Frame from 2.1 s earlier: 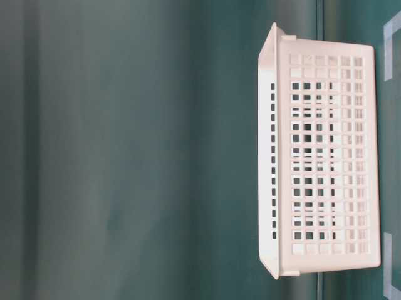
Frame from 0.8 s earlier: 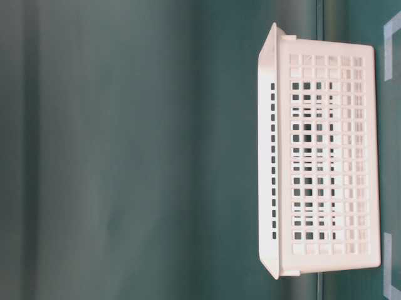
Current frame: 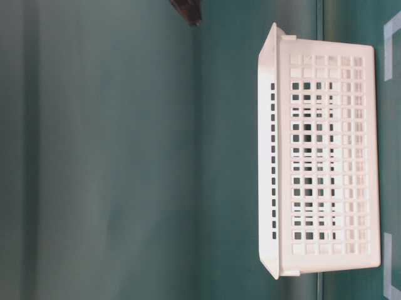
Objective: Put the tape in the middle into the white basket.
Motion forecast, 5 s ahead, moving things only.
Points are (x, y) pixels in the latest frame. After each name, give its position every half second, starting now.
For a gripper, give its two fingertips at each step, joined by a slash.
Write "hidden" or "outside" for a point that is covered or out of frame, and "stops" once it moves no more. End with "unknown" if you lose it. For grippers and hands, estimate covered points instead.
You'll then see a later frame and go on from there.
black robot gripper: (197, 22)/(193, 24) (255, 40)/(241, 58) (299, 69)/(277, 82) (335, 85)/(307, 97) (371, 101)/(337, 111) outside outside outside outside outside outside

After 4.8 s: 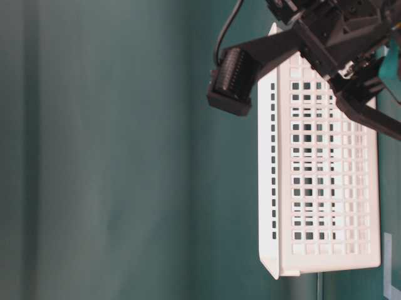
green tape roll: hidden hidden hidden hidden hidden hidden (346, 146) (278, 139) (234, 136) (227, 138) (224, 134)
black robot gripper: outside outside outside outside outside outside (359, 162)/(333, 160) (284, 154)/(271, 152) (235, 151)/(231, 148) (230, 153)/(226, 150) (227, 150)/(224, 147)

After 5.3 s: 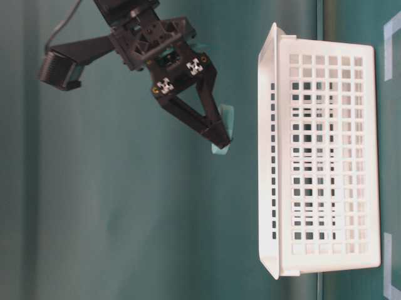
green tape roll: (223, 129) (239, 125) (242, 121) (242, 119) (302, 116) (356, 114) stops
black robot gripper: (226, 146)/(223, 142) (242, 140)/(239, 137) (246, 137)/(242, 134) (246, 134)/(242, 132) (245, 135)/(241, 132) (245, 136)/(239, 133) (249, 132)/(236, 134) (252, 127)/(234, 133) (245, 87)/(228, 100) (230, 38)/(220, 48) outside

